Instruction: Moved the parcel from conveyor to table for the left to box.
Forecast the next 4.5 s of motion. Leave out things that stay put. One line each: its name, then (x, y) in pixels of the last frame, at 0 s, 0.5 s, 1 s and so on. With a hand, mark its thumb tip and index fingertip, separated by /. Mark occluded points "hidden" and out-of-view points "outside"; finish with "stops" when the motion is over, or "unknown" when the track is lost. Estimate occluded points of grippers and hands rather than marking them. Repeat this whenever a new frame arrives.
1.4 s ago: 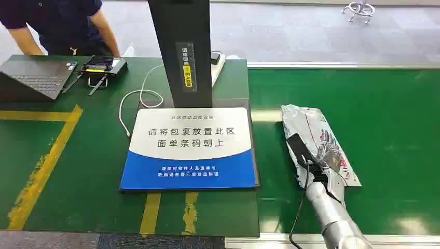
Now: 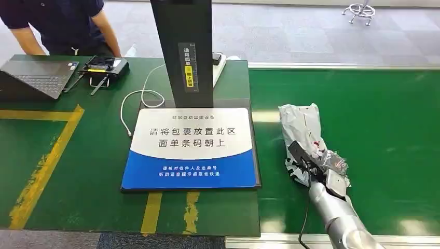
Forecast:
white plastic mailer parcel: (309, 149) (309, 146) (305, 130) (301, 112) (270, 103) (239, 105) (153, 141) (147, 134) (143, 127) (151, 141)
five-fingered robot hand: (305, 157)/(317, 151) (304, 155)/(316, 150) (300, 144)/(316, 139) (297, 133)/(313, 126) (276, 129)/(288, 116) (256, 139)/(265, 122) (199, 165)/(201, 146) (189, 154)/(191, 137) (182, 144)/(183, 127) (177, 140)/(182, 112)

